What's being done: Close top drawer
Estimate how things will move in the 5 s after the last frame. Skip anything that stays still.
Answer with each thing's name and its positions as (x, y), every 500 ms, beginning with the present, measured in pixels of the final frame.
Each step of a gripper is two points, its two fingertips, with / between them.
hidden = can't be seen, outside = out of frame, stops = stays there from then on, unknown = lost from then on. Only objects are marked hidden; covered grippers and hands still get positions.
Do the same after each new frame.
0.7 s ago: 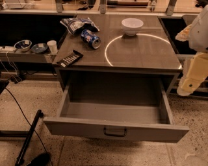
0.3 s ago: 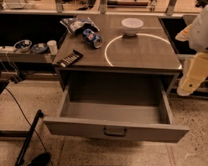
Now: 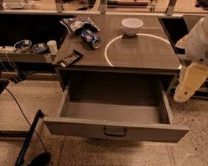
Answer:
grey drawer with black handle: (115, 106) (115, 106) (115, 106) (115, 106) (115, 106) (115, 106) (115, 106) (115, 104) (115, 99) (116, 91) (116, 83)
white robot gripper with yellow fingers: (176, 45)/(177, 99) (171, 78)/(170, 124) (167, 102)/(166, 132) (164, 121)/(164, 133) (158, 133)/(158, 137) (147, 143)/(147, 147) (138, 144)/(138, 148) (132, 139)/(132, 143) (131, 132)/(131, 135) (130, 122)/(130, 125) (127, 109)/(127, 112)

